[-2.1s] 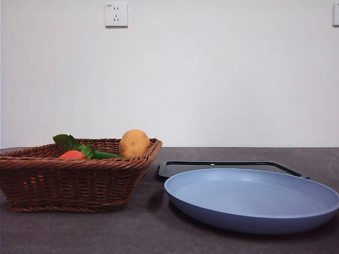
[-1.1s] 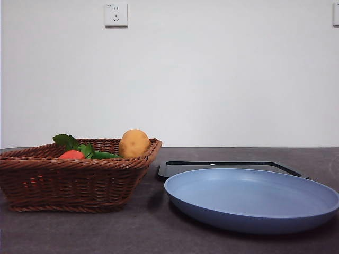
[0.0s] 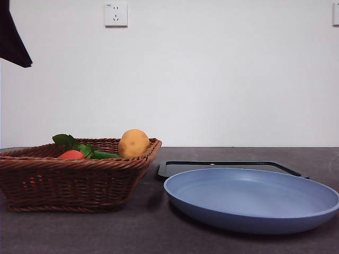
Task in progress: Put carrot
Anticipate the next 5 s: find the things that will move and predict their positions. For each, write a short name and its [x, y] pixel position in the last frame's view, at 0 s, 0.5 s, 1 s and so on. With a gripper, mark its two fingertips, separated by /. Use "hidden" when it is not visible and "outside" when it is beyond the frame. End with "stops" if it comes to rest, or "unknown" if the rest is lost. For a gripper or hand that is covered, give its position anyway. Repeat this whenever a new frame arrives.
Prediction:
toy carrot with green leaves: [63, 163] [63, 163] [63, 163] [63, 163] [66, 163] [168, 61] [224, 75] [236, 105] [263, 131] [233, 142] [237, 150]
blue plate: [252, 201] [251, 200] [252, 184] [257, 134] [257, 130] [257, 127] [257, 127] [254, 128] [259, 146] [227, 150] [232, 158]
left gripper: [28, 67]/[32, 63] [39, 67]/[61, 51] [37, 82]/[64, 67] [34, 142]/[66, 141] [48, 167]/[65, 170] [151, 63]/[171, 57] [210, 76]/[231, 75] [216, 104]/[237, 105] [219, 75]/[247, 63] [231, 51]/[260, 35] [236, 44]/[264, 28]
right gripper: outside [307, 167]/[332, 180] [313, 180]/[323, 187] [320, 131]/[329, 141] [322, 128]/[330, 137] [319, 125]/[329, 135] [319, 125]/[328, 135] [317, 126]/[326, 135] [323, 141]/[331, 149] [271, 148]/[279, 148] [274, 155]/[281, 155]

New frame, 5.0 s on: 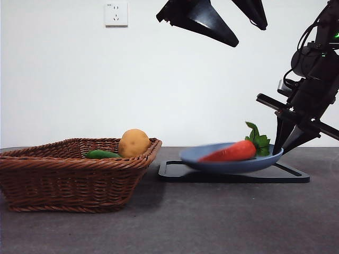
left gripper: [236, 44]/[264, 28] [237, 44]/[264, 28] [221, 18]/[237, 13] [121, 66]/[123, 65] outside outside outside outside outside outside outside
right gripper: [274, 155]/[281, 155] [278, 157]/[288, 161] [285, 104]/[297, 108] [276, 53]/[280, 55] [310, 27]/[312, 30] [328, 19]/[330, 23] [332, 21]/[333, 24] stops

